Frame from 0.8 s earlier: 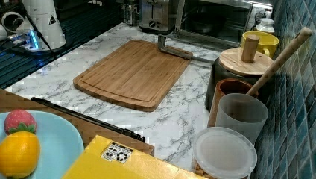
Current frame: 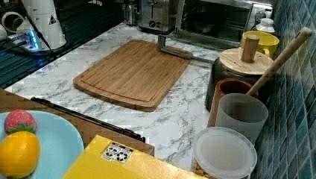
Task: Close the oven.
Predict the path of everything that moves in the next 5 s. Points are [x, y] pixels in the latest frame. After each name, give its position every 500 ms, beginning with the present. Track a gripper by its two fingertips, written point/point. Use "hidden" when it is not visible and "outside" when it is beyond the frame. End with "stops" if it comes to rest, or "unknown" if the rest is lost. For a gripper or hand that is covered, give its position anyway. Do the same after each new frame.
robot gripper: outside outside outside [155, 29]/[182, 43] [159, 40]/[185, 50] [162, 44]/[189, 53] [164, 44]/[193, 51] [164, 44]/[191, 52] [163, 44]/[190, 53] [162, 43]/[189, 52] [165, 36]/[191, 48]

